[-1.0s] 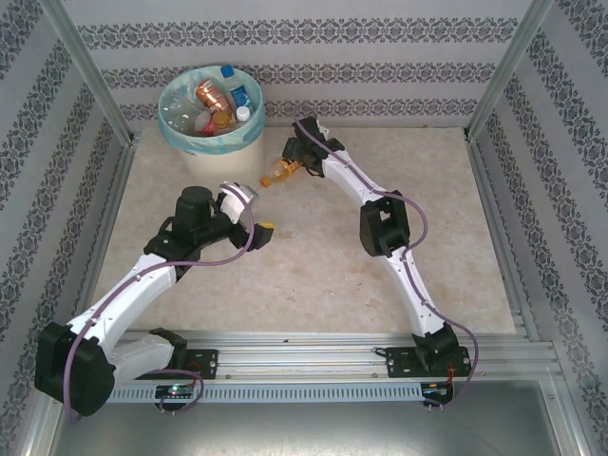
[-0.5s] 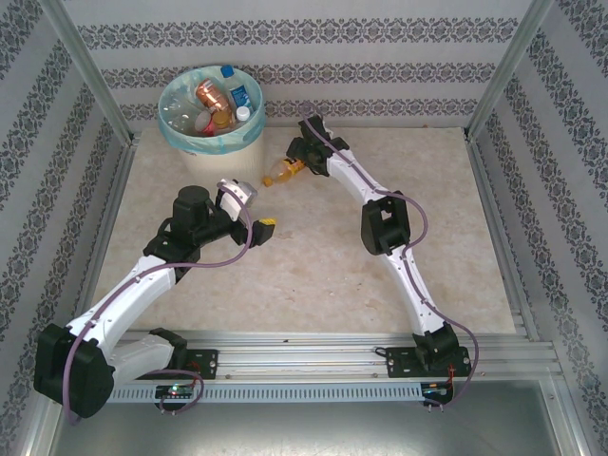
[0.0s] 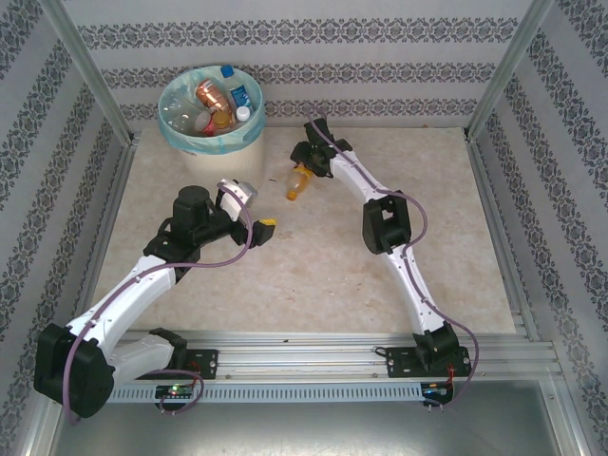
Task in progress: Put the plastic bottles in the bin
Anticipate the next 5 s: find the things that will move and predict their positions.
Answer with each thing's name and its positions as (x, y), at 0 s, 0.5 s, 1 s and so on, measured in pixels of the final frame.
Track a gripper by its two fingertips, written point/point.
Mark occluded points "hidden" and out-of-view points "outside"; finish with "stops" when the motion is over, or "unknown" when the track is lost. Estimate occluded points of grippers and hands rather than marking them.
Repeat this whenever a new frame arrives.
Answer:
orange plastic bottle: (300, 178) (314, 182) (312, 186) (301, 196) (295, 203) (293, 204) (269, 153) (244, 113) (229, 100) (218, 92) (225, 102)
robot's left gripper: (252, 196)/(275, 221) (251, 196)/(276, 218) (259, 166)/(281, 180) (275, 173)/(287, 187) (277, 172)/(287, 183) (279, 174)/(287, 184) (262, 149)/(274, 155) (194, 55)/(214, 57) (181, 60)/(199, 58) (201, 70)/(218, 70) (221, 85)/(238, 89)
robot's right gripper: (299, 158)/(315, 167) (309, 168)/(324, 175) (302, 167)/(312, 168) (285, 188)/(290, 173) (276, 205)/(280, 187) (273, 206)/(276, 188) (276, 196)/(294, 166) (299, 177)/(327, 148) (308, 185)/(337, 157) (311, 190)/(340, 163) (306, 195)/(334, 170)

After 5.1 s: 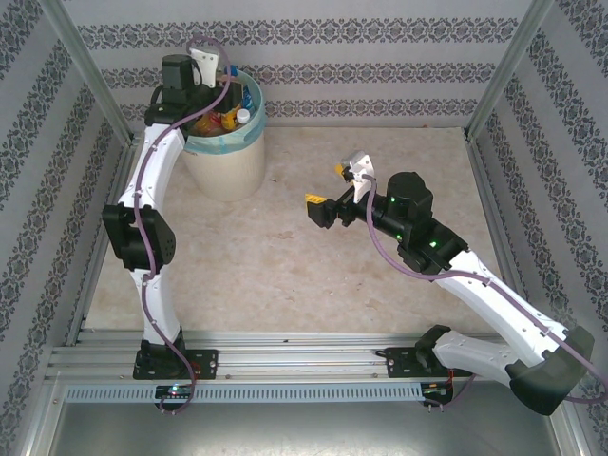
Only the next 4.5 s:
robot's left gripper: (221, 87)/(238, 90) (222, 93)/(237, 97) (219, 89)/(237, 92) (217, 77)/(230, 77) (227, 84)/(229, 84) (226, 97)/(228, 97) (213, 62)/(224, 62) (165, 134)/(184, 133) (165, 231)/(185, 227) (171, 230)/(202, 226)
robot's right gripper: (306, 196)/(334, 171) (305, 196)/(333, 172) (303, 193)/(330, 169) (302, 193)/(330, 169) (302, 194)/(330, 171) (300, 196)/(326, 173) (297, 192)/(324, 170) (356, 162)/(392, 157) (413, 214)/(448, 219) (395, 217)/(426, 218)

